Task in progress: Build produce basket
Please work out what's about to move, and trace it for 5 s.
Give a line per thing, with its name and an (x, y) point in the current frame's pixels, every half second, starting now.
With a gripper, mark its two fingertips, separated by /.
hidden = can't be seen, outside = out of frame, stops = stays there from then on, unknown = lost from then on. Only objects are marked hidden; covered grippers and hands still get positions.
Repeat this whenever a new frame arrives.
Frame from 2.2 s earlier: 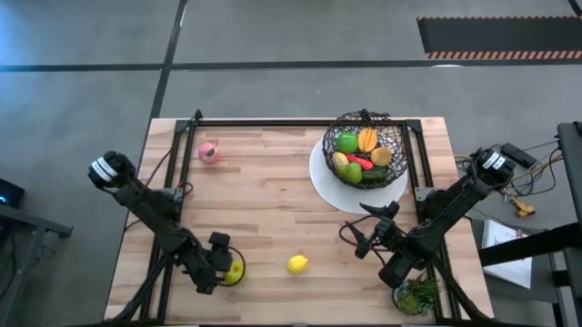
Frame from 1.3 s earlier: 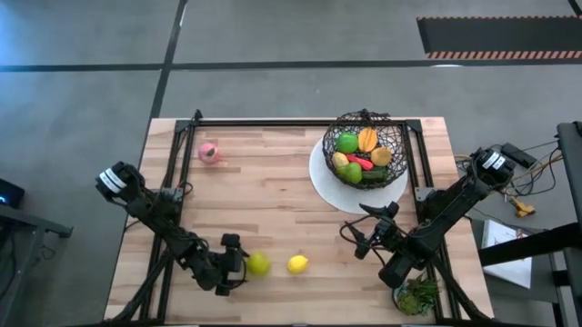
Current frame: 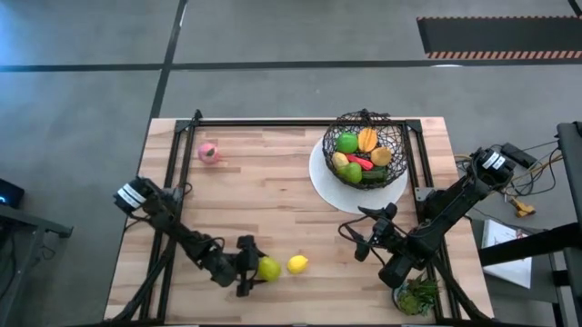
yellow-green pear: (268, 269) (264, 264) (293, 229) (323, 194) (352, 159) (347, 146) (339, 143) stops
robot's left gripper: (269, 259)/(268, 281) (275, 254)/(273, 278) (271, 256)/(269, 273) (313, 213)/(310, 231) (358, 152)/(360, 169) (353, 134)/(357, 150) (348, 131)/(353, 148) (346, 130)/(349, 146) (303, 147)/(307, 159) (267, 190)/(271, 201) (264, 216)/(267, 226)
robot's right gripper: (345, 225)/(357, 209) (345, 225)/(357, 210) (345, 225)/(357, 210) (353, 242)/(362, 223) (365, 236)/(374, 218) (369, 228)/(378, 209) (371, 226)/(379, 207) (370, 226)/(379, 207) (370, 225)/(379, 208) (355, 251)/(358, 232) (327, 269)/(327, 249)

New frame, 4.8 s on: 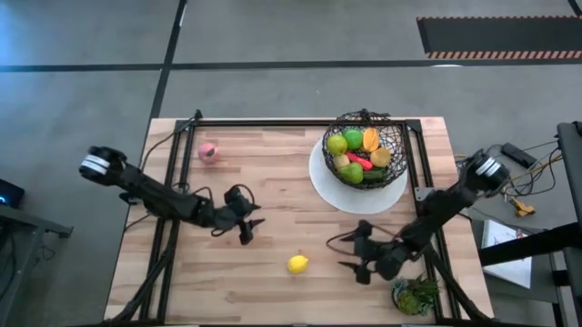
yellow lemon: (297, 264) (297, 264) (299, 262) (301, 260) (310, 241) (332, 188) (361, 147) (370, 144) (365, 150) stops
robot's left gripper: (261, 208)/(265, 218) (270, 226)/(273, 237) (271, 230)/(274, 241) (271, 231)/(273, 241) (271, 228)/(274, 239) (280, 206)/(283, 218) (280, 183)/(285, 193) (282, 178)/(288, 188) stops
robot's right gripper: (340, 263)/(341, 243) (310, 274)/(309, 255) (292, 273)/(289, 254) (291, 271)/(289, 256) (301, 264)/(301, 252) (317, 186)/(323, 175) (355, 149)/(363, 142) (360, 158)/(367, 153) (357, 158)/(363, 152) (357, 159)/(365, 150) (359, 157)/(368, 147)

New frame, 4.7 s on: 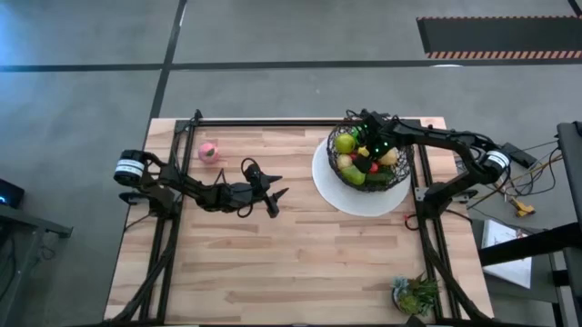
pink peach: (208, 153) (208, 153) (208, 153) (208, 153) hidden (208, 153) (208, 153) hidden (265, 152) (333, 149) (341, 147)
robot's left gripper: (282, 178)/(288, 188) (283, 178)/(288, 188) (282, 178)/(288, 188) (259, 168)/(267, 177) (213, 154)/(225, 165) (203, 148)/(222, 160) (199, 147)/(216, 159) (203, 147)/(216, 157) (256, 146)/(265, 161) (322, 139)/(328, 155) (343, 141)/(350, 158)
robot's right gripper: (357, 160)/(367, 150) (361, 155)/(369, 146) (359, 139)/(368, 128) (337, 178)/(340, 167) (332, 188)/(335, 176) (332, 189)/(334, 177) (334, 192)/(336, 179) (337, 196)/(339, 183) (367, 197)/(369, 186) (376, 188)/(379, 177) (376, 182)/(381, 171)

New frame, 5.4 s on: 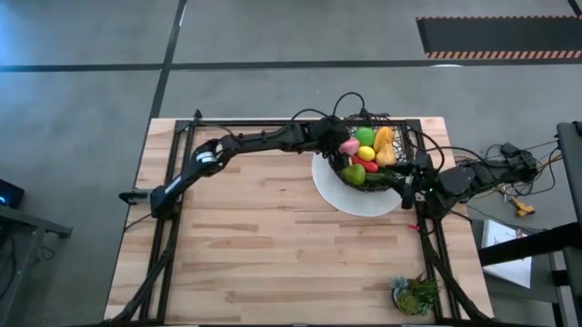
robot's left gripper: (341, 138)/(349, 154) (338, 143)/(345, 161) (336, 136)/(345, 154) (317, 127)/(324, 149) (275, 142)/(284, 161) (242, 148)/(248, 168) (223, 156)/(227, 176) (230, 171)/(229, 193) (231, 179)/(231, 202) stops
robot's right gripper: (376, 182)/(380, 171) (376, 182)/(380, 171) (377, 183)/(381, 172) (381, 188)/(386, 178) (365, 216)/(363, 209) (371, 199)/(371, 199) (373, 200)/(373, 200) (372, 199)/(372, 199) (370, 199)/(370, 199) (369, 198)/(369, 198) (367, 189)/(367, 189)

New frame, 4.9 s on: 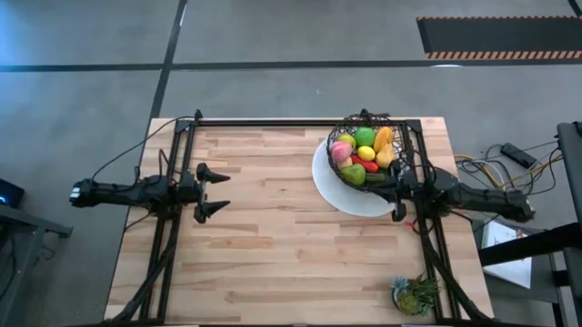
robot's left gripper: (233, 181)/(233, 203) (231, 180)/(233, 199) (235, 191)/(235, 197) (233, 191)/(233, 191) stops

